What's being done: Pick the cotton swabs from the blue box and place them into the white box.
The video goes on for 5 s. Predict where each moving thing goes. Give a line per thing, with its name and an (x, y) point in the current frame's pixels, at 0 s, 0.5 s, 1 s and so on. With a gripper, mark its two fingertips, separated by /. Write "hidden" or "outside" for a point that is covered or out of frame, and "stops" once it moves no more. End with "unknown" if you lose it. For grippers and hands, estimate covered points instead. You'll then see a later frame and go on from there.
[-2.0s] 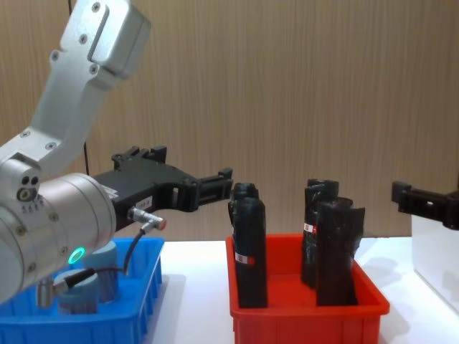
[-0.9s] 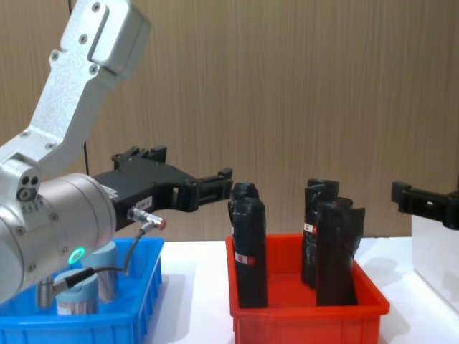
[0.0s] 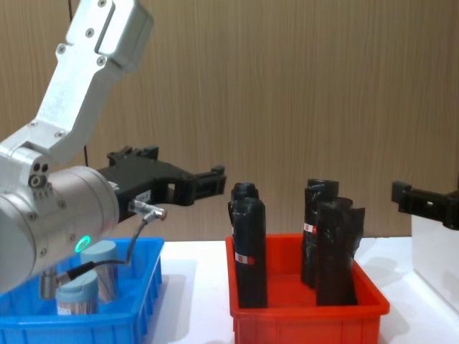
clear swab jar with blue lid: (77, 302) (77, 302) (77, 302) (77, 302) (77, 302) (77, 302) (77, 302) (73, 292) (100, 249) (136, 199) (182, 163)
left gripper: (219, 179)/(153, 158) (176, 201)/(112, 185) (138, 224)/(76, 212) (120, 250)/(64, 242) (111, 268)/(56, 263) (111, 275)/(57, 271) (101, 279)/(62, 277) (96, 269)/(59, 267) (123, 225)/(87, 222) (158, 172)/(123, 170) (203, 132)/(168, 131)

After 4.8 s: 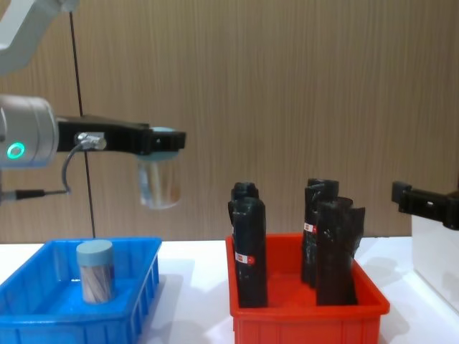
clear swab jar with blue lid: (158, 168) (217, 156) (279, 140) (300, 134) (311, 131) stops
left gripper: (179, 140)/(145, 138) (237, 119)/(204, 120) (299, 101)/(264, 105) (321, 93)/(285, 99) (332, 89)/(296, 95) (335, 88)/(298, 94) stops
right gripper: (398, 193)/(458, 179) (398, 193)/(458, 179) (398, 193)/(458, 179) (398, 193)/(458, 179) (398, 193)/(458, 179) (392, 193)/(455, 179) (374, 192)/(435, 178) (350, 182)/(408, 171) (329, 170)/(385, 162) (313, 171)/(369, 162) (305, 175)/(359, 165)

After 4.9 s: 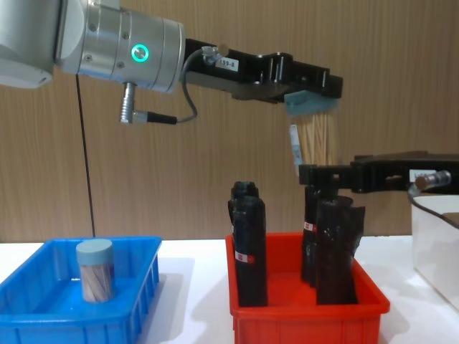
clear swab jar with blue lid: (314, 130) (315, 129) (316, 128) (316, 126) (313, 120) (313, 111) (317, 97) (322, 93) (323, 119) (319, 161) (313, 168)
right gripper: (306, 176)/(360, 166) (304, 170)/(353, 162) (302, 165)/(345, 159) (300, 160)/(339, 156) (297, 155)/(337, 150) (297, 146)/(336, 142) (299, 134)/(338, 132) (302, 127)/(342, 128) (303, 135)/(344, 134) (300, 151)/(344, 144) (294, 162)/(339, 150)

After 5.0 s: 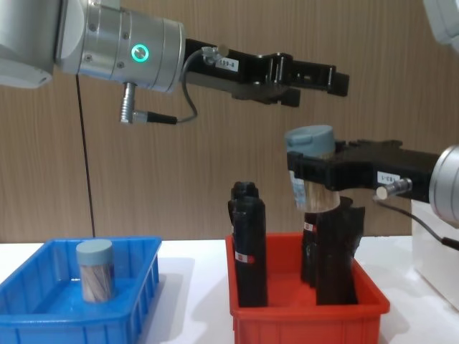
clear swab jar with blue lid: (313, 168) (363, 174) (412, 179) (452, 183) hidden hidden hidden hidden hidden hidden hidden
left gripper: (341, 85)/(293, 97) (341, 85)/(293, 97) (341, 85)/(293, 97) (341, 85)/(293, 97) (341, 85)/(293, 97) (341, 85)/(293, 97) (341, 85)/(293, 97) (341, 85)/(293, 97) (333, 101)/(284, 108) (308, 137)/(257, 133) (280, 164)/(226, 149)
right gripper: (294, 162)/(339, 150) (343, 166)/(382, 155) (392, 169)/(425, 159) (431, 172)/(458, 162) outside outside outside outside outside (453, 192)/(458, 181) (419, 193)/(458, 181)

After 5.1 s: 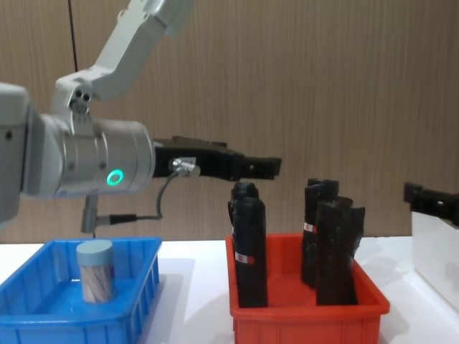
black trash bag roll: (337, 259) (337, 259) (337, 259) (337, 259) (337, 259) (337, 259) (337, 259) (336, 257) (333, 252) stops
left gripper: (275, 168)/(220, 152) (250, 177)/(190, 156) (232, 183)/(168, 158) (227, 183)/(161, 158) stops
right gripper: (410, 193)/(458, 181) (403, 193)/(458, 180) (398, 193)/(458, 179) (398, 193)/(458, 179) (394, 195)/(455, 182) (381, 202)/(441, 190) (354, 211)/(407, 199) (337, 207)/(385, 198) (326, 198)/(372, 193) (312, 192)/(353, 189) (295, 183)/(331, 180)

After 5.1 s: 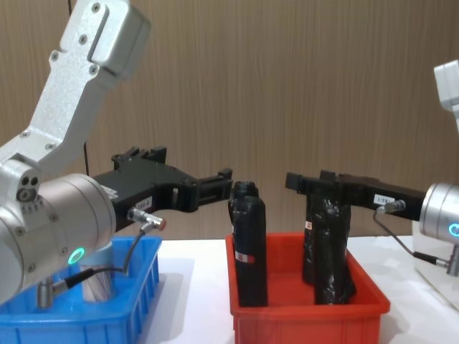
black trash bag roll: (331, 249) (331, 249) (331, 249) (331, 249) (329, 249) (329, 249) (329, 248) (332, 242) (337, 216) (342, 189) (371, 149)
right gripper: (291, 181)/(326, 178) (296, 181)/(332, 178) (309, 191)/(348, 188) (311, 197)/(347, 193) (306, 201)/(339, 197) (303, 209)/(333, 204) (305, 218)/(334, 211) (312, 211)/(335, 206) (319, 184)/(344, 181) (326, 156)/(353, 155) (354, 114)/(382, 113)

